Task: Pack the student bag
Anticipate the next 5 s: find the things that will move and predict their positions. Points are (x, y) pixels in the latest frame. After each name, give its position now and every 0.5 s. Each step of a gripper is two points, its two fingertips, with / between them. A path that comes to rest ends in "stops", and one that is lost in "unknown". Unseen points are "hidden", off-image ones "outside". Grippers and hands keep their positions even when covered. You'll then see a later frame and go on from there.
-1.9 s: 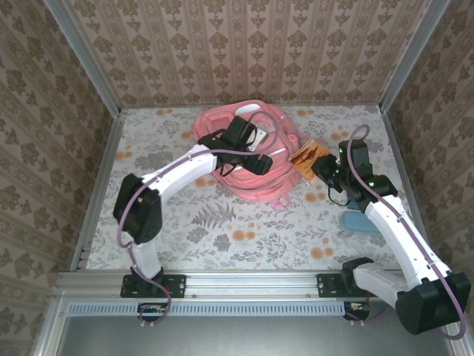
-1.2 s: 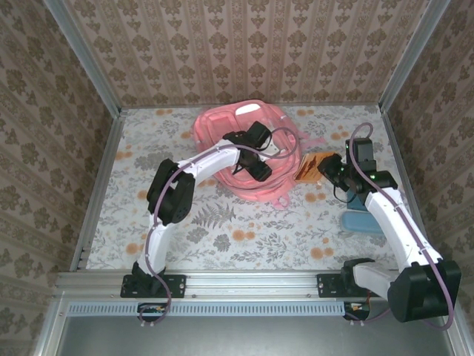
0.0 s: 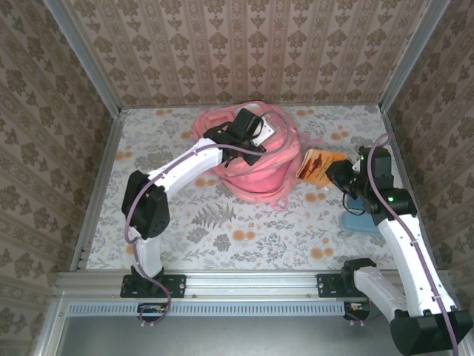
orange book: (321, 167) (297, 161) (274, 155) hidden hidden hidden hidden hidden hidden hidden hidden
robot's left gripper: (256, 149)/(257, 150) (254, 135)/(255, 135) (256, 133)/(256, 133) (255, 132)/(255, 132) (254, 131)/(254, 131) (255, 134)/(256, 134) (232, 148)/(250, 152) (210, 188)/(225, 191) (217, 193)/(223, 196) (222, 190)/(223, 190) (222, 194)/(222, 194)
robot's right gripper: (330, 169)/(333, 172) (309, 167)/(311, 171) (283, 155)/(285, 159) (268, 142)/(270, 146) (263, 145)/(267, 158) (281, 163)/(285, 172) (305, 174)/(316, 187) (284, 173)/(298, 183) (268, 171)/(282, 179) (268, 172)/(281, 180) (273, 180)/(289, 189)

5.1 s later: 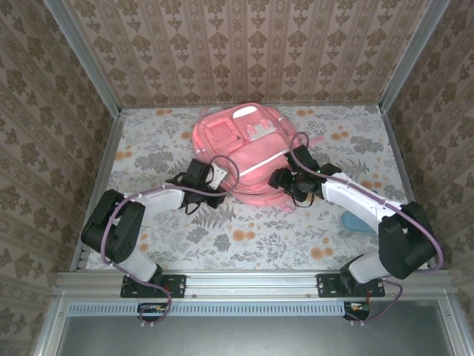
robot's left gripper: (223, 196)/(223, 196) (231, 203)/(231, 203) (252, 207)/(252, 207) (217, 183)/(229, 184) (208, 190)/(214, 185) (211, 185)/(216, 181) (209, 186)/(215, 180) (211, 186)/(215, 182) (218, 181)/(218, 181) (237, 178)/(237, 178) (237, 179)/(237, 179)
robot's right gripper: (273, 183)/(289, 192) (267, 190)/(276, 196) (262, 188)/(270, 194) (272, 187)/(286, 194) (266, 192)/(280, 197) (266, 194)/(280, 199) (266, 195)/(280, 200) (266, 197)/(280, 202) (277, 194)/(290, 198) (260, 201)/(274, 200) (256, 197)/(266, 197)

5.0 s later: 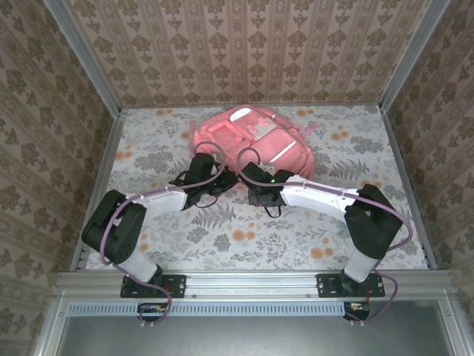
pink backpack: (253, 150) (253, 150) (250, 151) (241, 152) (233, 152) stops
robot's left gripper: (237, 179)/(237, 179) (237, 179)/(237, 179) (226, 179)/(226, 179) (211, 175)/(211, 175) (187, 176)/(196, 168) (199, 190)/(205, 180) (206, 190)/(206, 189) (207, 189)/(207, 189) (203, 189)/(203, 189) stops
robot's right gripper: (256, 197)/(266, 197) (258, 196)/(262, 197) (271, 198)/(273, 198) (274, 196)/(276, 196) (232, 199)/(233, 199) (224, 201)/(225, 200) (229, 202)/(231, 202) (256, 194)/(261, 194) (250, 194)/(263, 191) (245, 191)/(260, 190) (244, 194)/(254, 194)

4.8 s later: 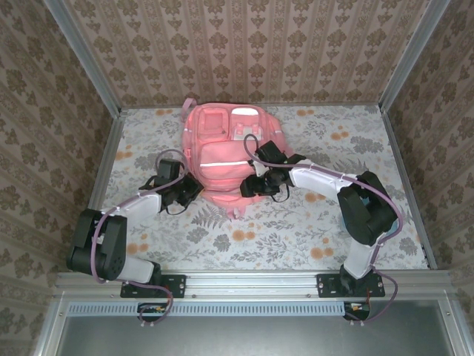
pink backpack: (232, 154) (232, 154) (232, 154) (232, 154) (231, 154) (226, 156) (223, 158) stops
robot's left gripper: (202, 189)/(202, 189) (201, 189)/(201, 189) (201, 189)/(201, 189) (201, 189)/(201, 189) (200, 188)/(200, 188) (191, 187)/(191, 187) (184, 186)/(194, 179) (229, 181)/(238, 184) (236, 181)/(244, 187) (242, 183)/(242, 183) (241, 184)/(241, 184)
robot's right gripper: (243, 194)/(255, 193) (248, 193)/(253, 192) (247, 192)/(252, 191) (245, 188)/(249, 188) (252, 185)/(253, 185) (268, 174)/(268, 174) (255, 181)/(255, 181) (255, 178)/(255, 178) (255, 178)/(256, 178) (262, 176)/(262, 176) (277, 162)/(277, 162)

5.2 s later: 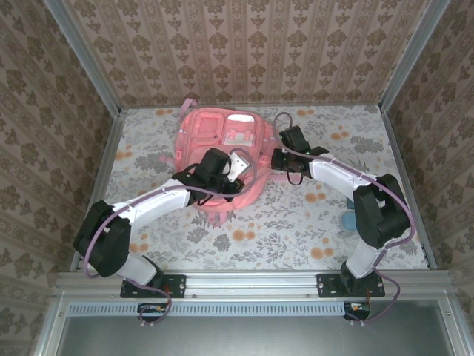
pink backpack: (224, 159) (224, 159) (224, 160) (224, 160) (223, 160) (224, 161) (228, 160) (230, 160) (238, 163) (243, 166) (244, 165)
robot's left gripper: (241, 184)/(241, 184) (222, 169)/(236, 176) (208, 171)/(225, 174) (205, 172)/(223, 174) (204, 172)/(222, 174) (218, 164)/(231, 165) (241, 155)/(243, 155) (243, 155)/(244, 155) (239, 154)/(250, 154) (254, 164)/(264, 173) (259, 179)/(266, 191)
robot's right gripper: (277, 160)/(279, 161) (263, 149)/(277, 151) (252, 151)/(267, 153) (255, 157)/(264, 158) (258, 160)/(261, 161) (260, 161)/(260, 161) (263, 166)/(263, 166) (258, 179)/(258, 179) (268, 180)/(268, 180) (285, 170)/(285, 170) (285, 170)/(285, 170)

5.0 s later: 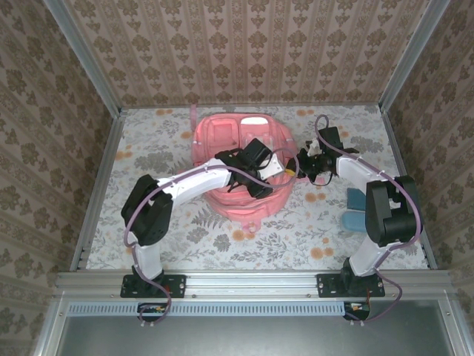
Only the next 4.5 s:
robot's left gripper: (260, 179)/(266, 191) (261, 181)/(263, 186) (262, 180)/(262, 180) (260, 178)/(260, 178) (258, 175)/(258, 175) (259, 167)/(259, 167) (258, 166)/(258, 166) (257, 166)/(257, 166) stops
robot's right gripper: (285, 170)/(285, 170) (285, 169)/(285, 169) (286, 172)/(286, 172) (283, 180)/(283, 180) (279, 183)/(279, 184) (282, 180)/(290, 187) (277, 178)/(285, 177) (281, 176)/(282, 176) (272, 183)/(272, 183) (267, 185)/(272, 186)

